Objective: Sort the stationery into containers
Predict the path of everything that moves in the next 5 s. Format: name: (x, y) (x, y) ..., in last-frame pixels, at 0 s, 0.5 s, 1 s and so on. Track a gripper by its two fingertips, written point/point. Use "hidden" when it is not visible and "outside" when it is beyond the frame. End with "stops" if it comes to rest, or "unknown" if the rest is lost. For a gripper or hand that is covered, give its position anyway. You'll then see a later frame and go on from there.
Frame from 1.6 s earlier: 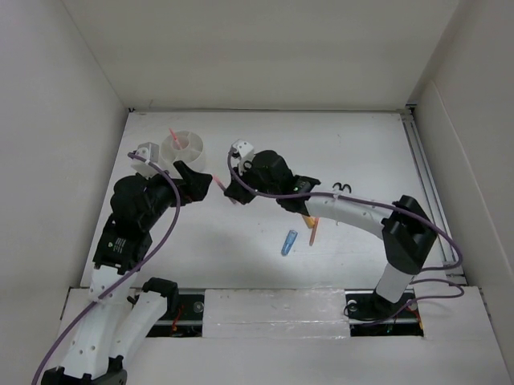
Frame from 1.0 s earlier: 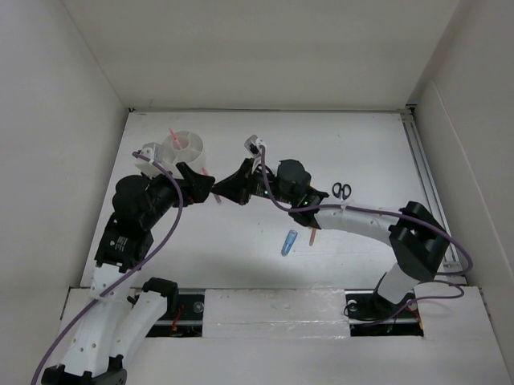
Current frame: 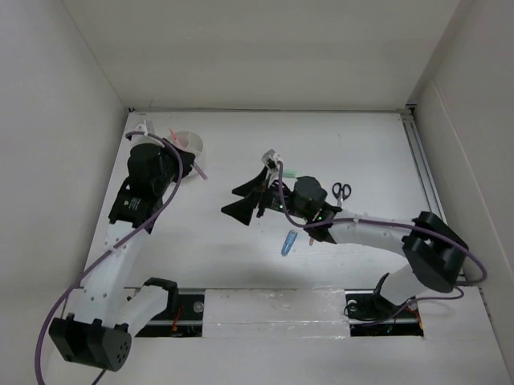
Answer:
pink pen with purple end: (194, 165) hidden hidden hidden hidden hidden (173, 143) stops
robot's left gripper: (190, 156)/(192, 154) (170, 108)/(173, 106) (164, 105)/(166, 104) (174, 122)/(177, 121) (175, 130)/(179, 129) (161, 121)/(186, 114) (137, 87)/(169, 69) (147, 169)/(176, 154) (150, 175)/(178, 162) stops
robot's right gripper: (221, 208)/(231, 191) (275, 220)/(288, 199) (286, 229)/(300, 208) (286, 230)/(300, 209) (291, 233)/(305, 211) (294, 229)/(310, 209) (306, 226)/(328, 224) (311, 235)/(334, 237) (310, 227)/(332, 230) (312, 227)/(329, 229) (315, 227)/(317, 228)

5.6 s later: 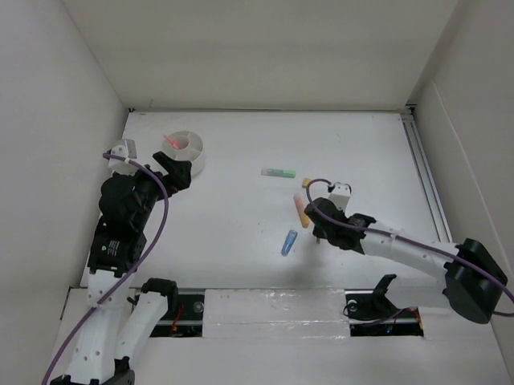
thin orange pen: (318, 227) (283, 199) (245, 186) (228, 190) (206, 158) (183, 117) hidden hidden hidden (177, 144) (174, 144)
robot's left gripper: (162, 171)/(190, 161) (212, 171)/(230, 176) (221, 174)/(234, 182) (226, 178)/(228, 179) (215, 159)/(217, 159) (161, 88)/(164, 86) (162, 110)/(164, 108) (171, 127)/(173, 126) (165, 130)/(185, 123) (150, 94)/(180, 81) (132, 121)/(165, 107)
robot's right gripper: (319, 225)/(321, 226) (281, 194)/(282, 194) (243, 186)/(244, 184) (225, 195)/(225, 193) (223, 200)/(233, 181) (267, 203)/(283, 186) (282, 218)/(297, 200) (285, 223)/(300, 206) (284, 225)/(300, 207) (284, 216)/(305, 204) (299, 196)/(321, 192)

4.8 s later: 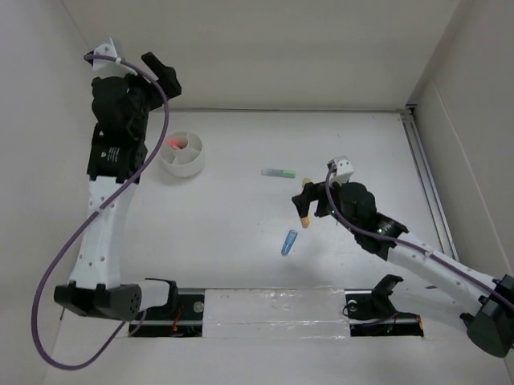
small yellow eraser: (306, 183) hidden hidden hidden hidden hidden hidden (224, 192) stops
robot's left gripper: (138, 83)/(171, 68) (149, 179)/(178, 167) (155, 183)/(184, 171) (158, 182)/(187, 172) (160, 182)/(188, 172) (160, 182)/(188, 172) (181, 178)/(207, 173) (199, 181)/(221, 180) (205, 181)/(222, 181) (208, 180)/(222, 181) (214, 182)/(220, 182)
robot's right gripper: (293, 197)/(318, 190) (297, 205)/(318, 200) (292, 188)/(313, 187) (299, 179)/(317, 181) (302, 182)/(315, 183) (305, 182)/(311, 182) (287, 182)/(292, 182) (230, 191)/(233, 186) (221, 195)/(223, 188) (217, 190)/(219, 183) (215, 191)/(218, 185)

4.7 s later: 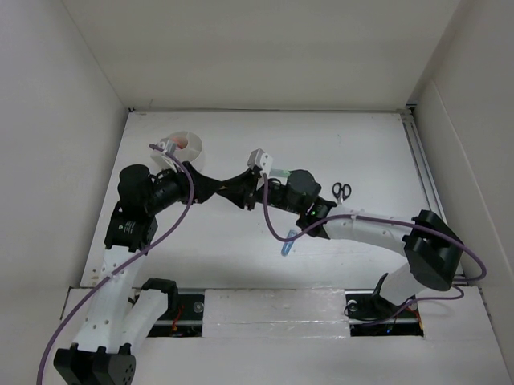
small yellow eraser: (222, 188) (221, 188) (221, 188) (215, 184) hidden (165, 124) (168, 127) (173, 132) stops
robot's left gripper: (211, 181)/(220, 182) (215, 182)/(221, 182) (217, 181)/(219, 181) (215, 178)/(217, 178) (173, 132)/(174, 130) (157, 111)/(159, 110) (164, 121)/(165, 120) (168, 129)/(170, 128) (169, 127)/(171, 126) (170, 127)/(171, 126) (171, 131)/(172, 130)
robot's right gripper: (216, 191)/(219, 184) (215, 191)/(217, 185) (213, 189)/(216, 183) (208, 198)/(218, 177) (238, 196)/(251, 175) (267, 205)/(282, 183) (269, 208)/(283, 186) (274, 210)/(288, 187) (275, 211)/(289, 189) (277, 211)/(292, 188) (279, 210)/(294, 188)

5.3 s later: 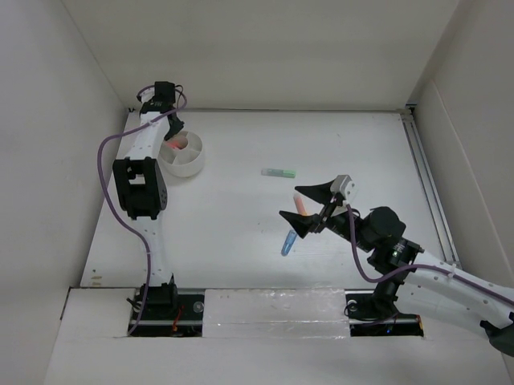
thick orange highlighter: (301, 210) (301, 210) (301, 210) (301, 210) (301, 210) (300, 210) (297, 209) (275, 202) (244, 192) (220, 189) (210, 202)
robot's left gripper: (170, 136)/(174, 133) (168, 133)/(176, 126) (148, 118)/(170, 99) (115, 130)/(143, 106) (148, 184)/(174, 168) (150, 183)/(177, 168) (150, 183)/(177, 168) (186, 177)/(209, 171) (202, 176)/(220, 178) (203, 177)/(220, 179) (212, 179)/(214, 180)
robot's right gripper: (279, 210)/(294, 188) (279, 210)/(294, 188) (276, 207)/(297, 184) (288, 191)/(313, 180) (297, 200)/(316, 194) (293, 212)/(308, 208) (296, 214)/(300, 214) (270, 201)/(274, 199) (231, 195)/(233, 193) (220, 196)/(220, 193) (212, 208)/(212, 205)

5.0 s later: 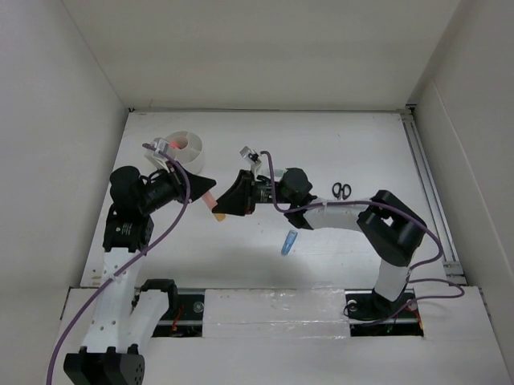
thick orange highlighter: (211, 203) (198, 186) (166, 159) (140, 146) (147, 147) (150, 144) (156, 145) (158, 146) (162, 147) (165, 151) (166, 153)
robot's left gripper: (211, 179)/(213, 179) (203, 170)/(206, 170) (144, 140)/(146, 137) (117, 134)/(119, 131) (132, 132)/(134, 130) (135, 127)/(138, 125) (140, 128)/(143, 126) (145, 130)/(148, 128) (147, 131)/(151, 128) (142, 132)/(156, 122) (108, 111)/(128, 84)
robot's right gripper: (212, 208)/(212, 206) (212, 208)/(212, 193) (243, 193)/(255, 177) (265, 204)/(278, 185) (271, 206)/(284, 185) (276, 205)/(289, 184) (278, 205)/(292, 184) (278, 205)/(292, 185) (280, 206)/(293, 185) (279, 205)/(293, 185) (276, 202)/(291, 185)

